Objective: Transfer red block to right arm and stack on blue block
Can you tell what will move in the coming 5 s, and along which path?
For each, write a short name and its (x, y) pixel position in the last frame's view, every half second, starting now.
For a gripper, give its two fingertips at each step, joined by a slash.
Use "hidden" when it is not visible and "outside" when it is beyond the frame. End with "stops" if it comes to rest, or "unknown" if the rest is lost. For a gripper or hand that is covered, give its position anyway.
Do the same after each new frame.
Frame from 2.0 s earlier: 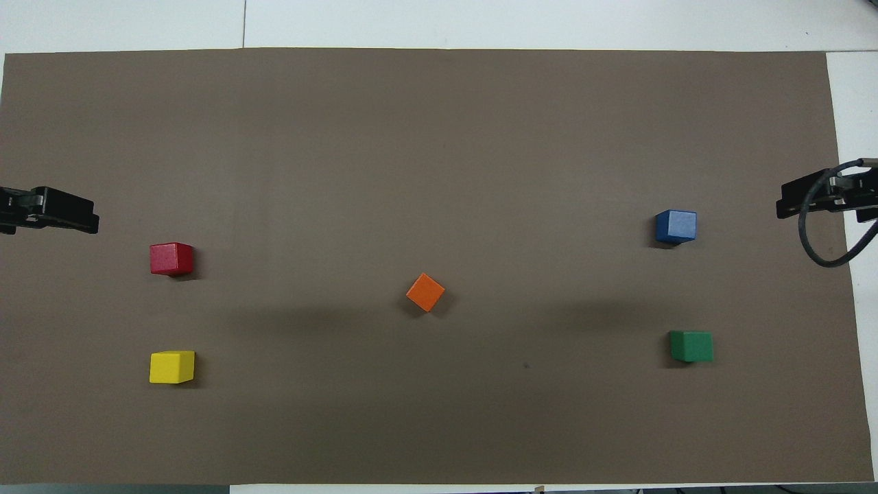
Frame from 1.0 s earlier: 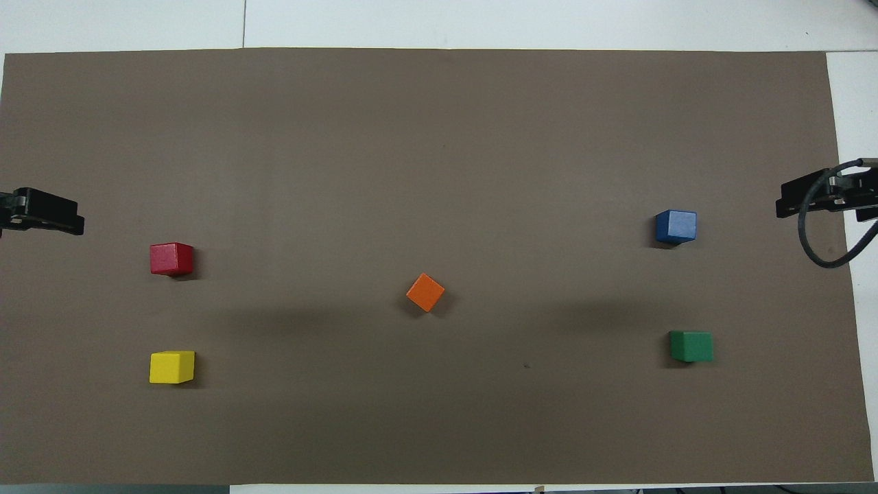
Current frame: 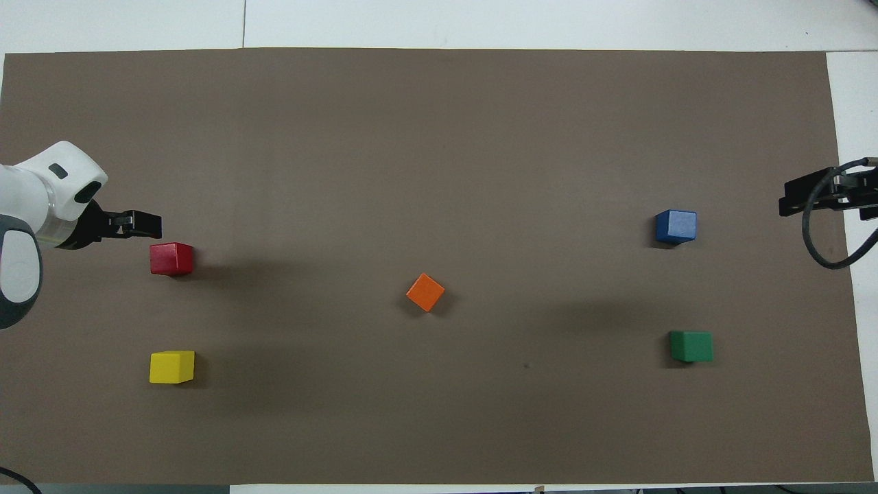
red block: (171, 258) (171, 258) (171, 258) (170, 258) (169, 256) (186, 240) (245, 237) (292, 219) (340, 216) (411, 236) (444, 249)
robot's left gripper: (170, 239)/(116, 243) (181, 248)/(130, 251) (188, 253)/(138, 257) (183, 254)/(153, 257) (183, 248)/(155, 257) (181, 221)/(157, 245) (249, 218)/(234, 256) (297, 186)/(296, 230) (355, 207)/(359, 249) (419, 222)/(429, 262) (437, 229)/(449, 267)
robot's right gripper: (860, 212)/(785, 209) (858, 214)/(782, 210) (842, 215)/(769, 212) (755, 209)/(707, 207) (652, 204)/(645, 210) (593, 236)/(616, 236) (560, 259)/(591, 245) (503, 261)/(528, 241) (493, 266)/(528, 253) (468, 268)/(505, 256) (462, 267)/(496, 255)

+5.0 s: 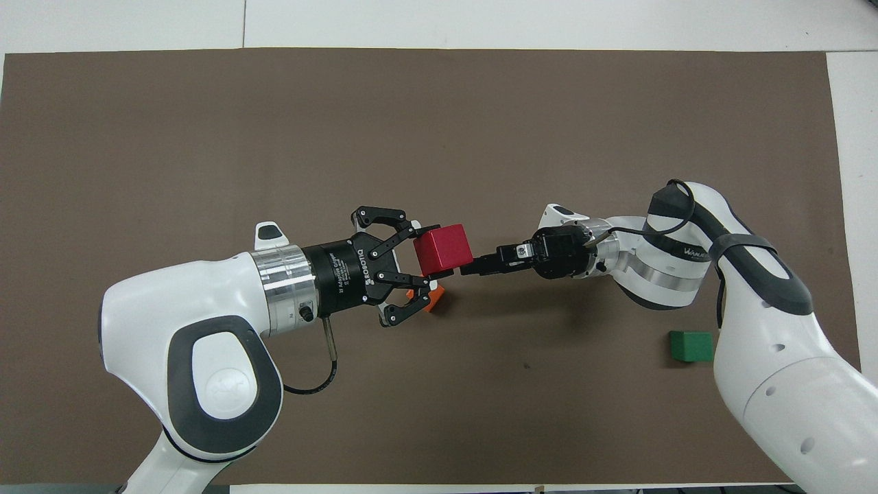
red block: (443, 248) (460, 255) (468, 261) (461, 262) (461, 262) (453, 262) (454, 255) (455, 234) (477, 211) (527, 203) (608, 225)
robot's left gripper: (435, 229)/(447, 267) (456, 235)/(469, 272) (463, 243)/(477, 278) (455, 244)/(469, 279) (454, 245)/(468, 279) (443, 231)/(469, 291) (373, 192)/(399, 250) (323, 200)/(339, 261) (246, 214)/(250, 275) (196, 226)/(172, 273) (151, 267)/(101, 277)
robot's right gripper: (462, 266)/(497, 255) (454, 270)/(486, 258) (448, 272)/(479, 261) (448, 268)/(466, 261) (447, 268)/(465, 261) (440, 268)/(455, 262) (440, 265)/(454, 260) (441, 247)/(452, 239) (462, 221)/(462, 206) (528, 216)/(513, 195) (616, 242)/(588, 228)

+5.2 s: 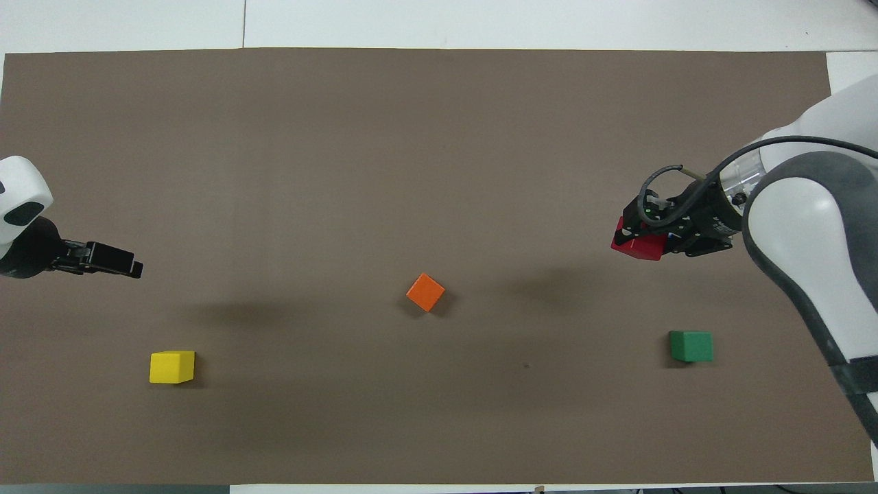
red block: (639, 237) (688, 246) (703, 237) (704, 229) (702, 230) (697, 226) (688, 221) stops
robot's left gripper: (136, 269)/(82, 267) (132, 272)/(73, 258) (92, 247)/(23, 232) (89, 249)/(19, 233) (86, 259)/(19, 245) (76, 247)/(8, 235) (93, 245)/(25, 232) stops
robot's right gripper: (646, 251)/(616, 238) (703, 262)/(673, 255) (711, 248)/(682, 244) (714, 238)/(686, 232) (709, 243)/(681, 235) (711, 239)/(683, 233) (694, 228)/(665, 224) (700, 227)/(671, 222) (700, 228)/(671, 223) (700, 228)/(671, 223) (711, 228)/(663, 220)

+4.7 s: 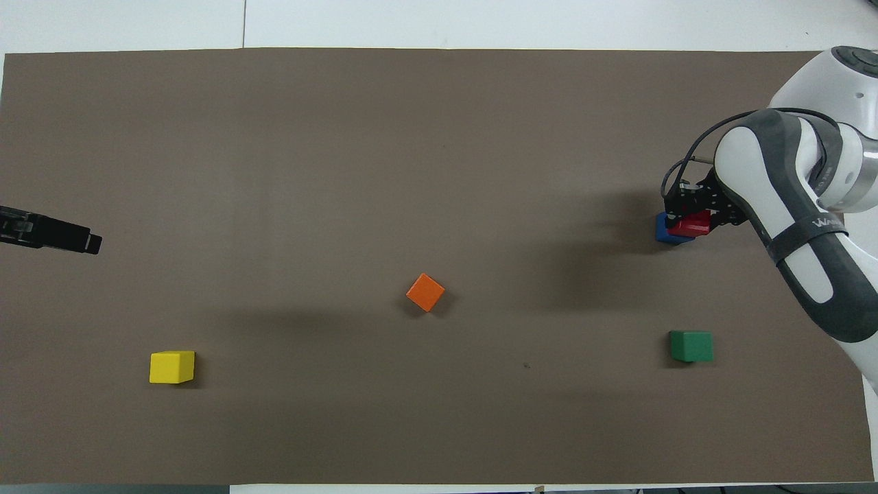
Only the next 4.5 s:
robot's right gripper: (702, 229)/(668, 223) (712, 227)/(663, 218) (726, 208)/(675, 199) (777, 183)/(716, 175) (842, 184)/(768, 180) (873, 186)/(793, 184) (868, 194)/(789, 193) (863, 204)/(784, 202) stops

